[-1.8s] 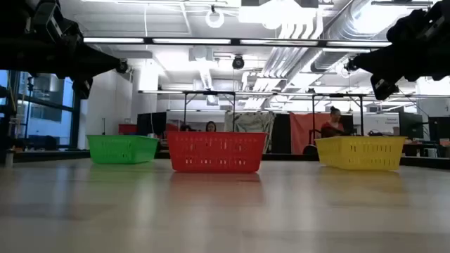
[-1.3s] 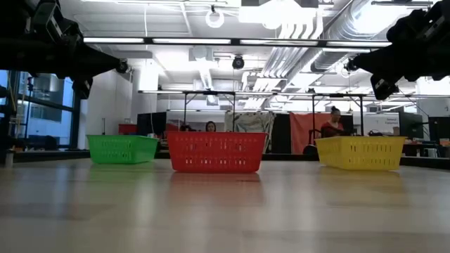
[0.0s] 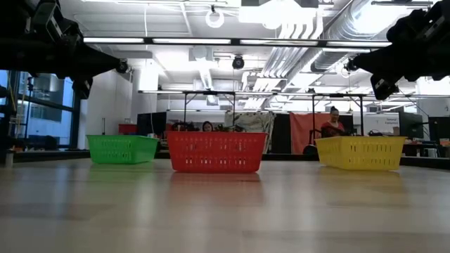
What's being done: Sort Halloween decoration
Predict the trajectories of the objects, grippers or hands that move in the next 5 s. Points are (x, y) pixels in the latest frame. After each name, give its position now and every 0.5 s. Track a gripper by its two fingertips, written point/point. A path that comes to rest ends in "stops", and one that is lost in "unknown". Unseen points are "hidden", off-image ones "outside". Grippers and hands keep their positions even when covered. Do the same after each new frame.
robot's right gripper: (353, 64)/(353, 64) (353, 64)/(353, 64) (354, 64)/(353, 64) (354, 64)/(353, 64) (353, 59)/(353, 59) outside outside outside outside outside outside

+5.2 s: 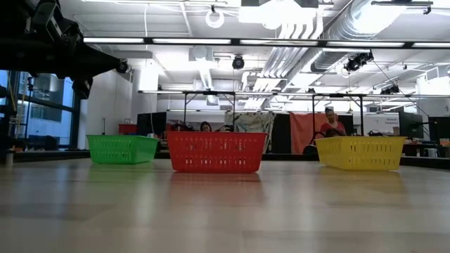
small pink Halloween decoration: hidden hidden hidden hidden (261, 21) (261, 22) (261, 20) (261, 13) (262, 2) hidden hidden
robot's left gripper: (120, 64)/(120, 64) (120, 64)/(120, 64) (120, 65)/(120, 64) (120, 64)/(120, 64) (120, 64)/(120, 64) (120, 65)/(120, 64) (121, 44)/(121, 44) (135, 18)/(134, 14) (177, 7)/outside (206, 9)/outside outside
robot's right gripper: outside outside (344, 39)/(344, 39) (260, 29)/(260, 29) (257, 15)/(257, 15) (257, 16)/(257, 16) (257, 14)/(257, 14) (258, 4)/(258, 4) outside outside outside

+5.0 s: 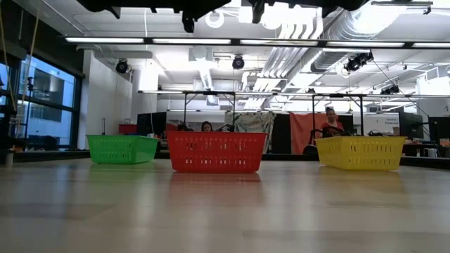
small pink Halloween decoration: hidden hidden hidden (197, 31) (146, 89) (119, 130) hidden hidden hidden hidden hidden
robot's left gripper: outside outside (230, 3)/(230, 2) (196, 42)/(196, 41) (139, 97)/(139, 97) (115, 146)/(115, 146) (125, 153)/(125, 153) (119, 163)/(118, 163) (128, 147)/(123, 148) (169, 77)/(171, 71) (185, 23)/(185, 8)
robot's right gripper: outside outside outside outside outside/(265, 15) (259, 6)/(262, 21) stops

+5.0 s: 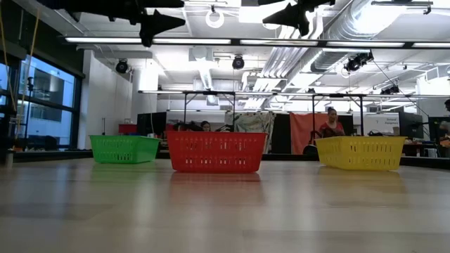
robot's left gripper: (185, 23)/(185, 8) (189, 26)/(189, 11) (190, 22)/(190, 8) (188, 29)/(190, 19) (185, 36)/(189, 26) (182, 41)/(187, 33) (177, 48)/(183, 42) stops
robot's right gripper: (259, 6)/(263, 22) (259, 6)/(263, 22) (262, 19)/(268, 35) (315, 86)/(333, 93) (328, 130)/(345, 131) (342, 156)/(359, 156) (347, 158)/(360, 157) (349, 160)/(362, 159) (350, 159)/(364, 156) (349, 149)/(362, 147) (347, 155)/(359, 155)

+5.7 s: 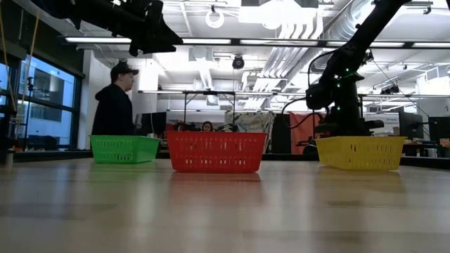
small purple Halloween decoration: hidden hidden hidden (306, 120) (269, 159) (270, 160) (270, 160) (270, 159) (273, 154) (275, 120) (273, 78)
robot's left gripper: (176, 49)/(183, 43) (176, 49)/(183, 43) (173, 40)/(179, 33) (175, 34)/(179, 23) (177, 31)/(180, 18) (179, 20)/(178, 4) stops
robot's right gripper: (350, 161)/(360, 159) (354, 164)/(361, 163) (358, 156)/(358, 156) (297, 92)/(297, 92) (253, 27)/(253, 27) (257, 82)/(258, 83) (263, 138)/(274, 140) (265, 161)/(278, 161) (283, 162)/(284, 161) (275, 122)/(275, 122) (279, 80)/(279, 80)

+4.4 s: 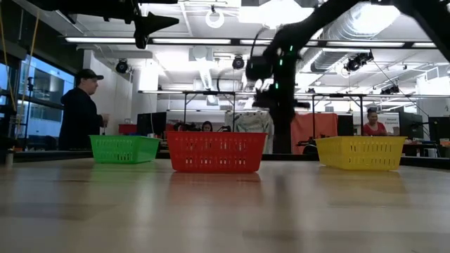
small purple Halloween decoration: (278, 134) (272, 83) (271, 48) (260, 17) (248, 9) (231, 4) (210, 7) (208, 8) (201, 19) (174, 52) (151, 79)
robot's left gripper: (179, 21)/(178, 4) (179, 20)/(178, 4) (181, 23)/(180, 7) (183, 16)/outside (183, 16)/(182, 0) (202, 17)/(201, 2) (207, 13)/outside (211, 11)/(210, 5) (208, 16)/(208, 16) (160, 64)/(160, 64) (144, 98)/(144, 98)
robot's right gripper: (280, 134)/(280, 134) (272, 78)/(272, 78) (271, 42)/(271, 42) (266, 27)/(266, 28) (266, 26)/(266, 27) (231, 11)/(231, 12) (210, 17)/(210, 18) (210, 17)/(210, 18) (217, 18)/(217, 22) (262, 37)/(267, 46) (263, 45)/(269, 52)

